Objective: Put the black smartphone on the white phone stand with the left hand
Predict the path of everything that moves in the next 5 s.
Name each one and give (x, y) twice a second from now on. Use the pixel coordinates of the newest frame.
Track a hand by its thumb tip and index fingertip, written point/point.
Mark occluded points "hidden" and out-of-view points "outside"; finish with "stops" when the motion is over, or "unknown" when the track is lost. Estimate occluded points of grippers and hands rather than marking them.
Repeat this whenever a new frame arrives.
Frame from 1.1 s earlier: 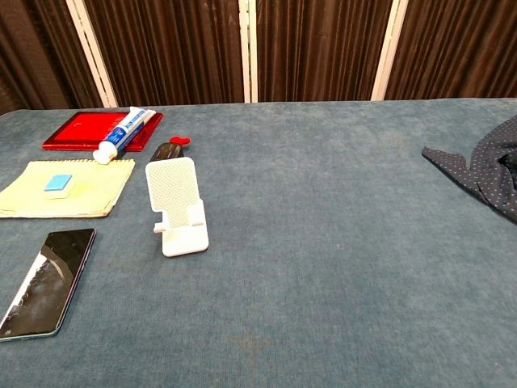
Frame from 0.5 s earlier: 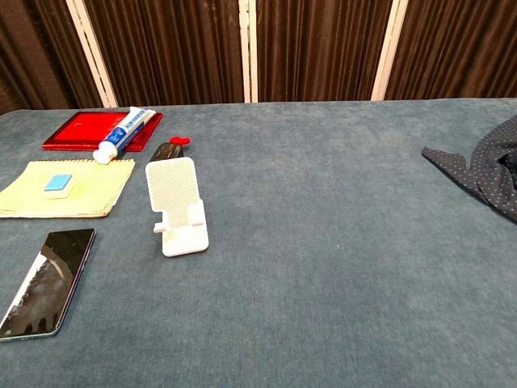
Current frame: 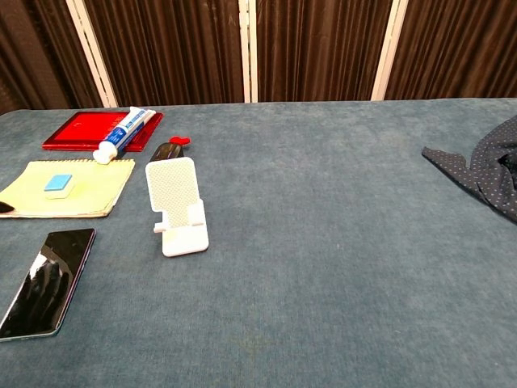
black smartphone: (48, 282) (50, 282) (60, 281) (76, 277) (87, 275) (87, 275) (87, 275) (82, 275) (65, 249) (83, 156) (125, 139)
left five-fingered robot hand: (0, 311)/(15, 209) (3, 324)/(46, 221) (21, 325)/(77, 225) (46, 321)/(99, 222) (57, 310)/(111, 213) (36, 289)/(105, 224) (50, 296)/(115, 244) (57, 298)/(108, 253) (43, 274)/(91, 228) (61, 170)/(109, 135) (95, 148)/(153, 133)

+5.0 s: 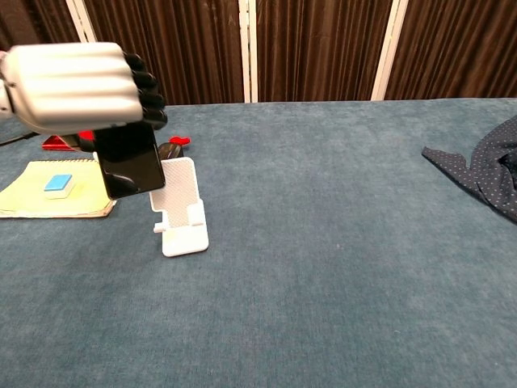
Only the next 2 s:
black smartphone: (125, 139) (157, 157) (166, 169) (170, 174) (170, 177)
left five-fingered robot hand: (95, 148)/(153, 133) (129, 163)/(186, 150) (140, 172)/(195, 163) (143, 174)/(199, 168) (135, 171)/(231, 164)

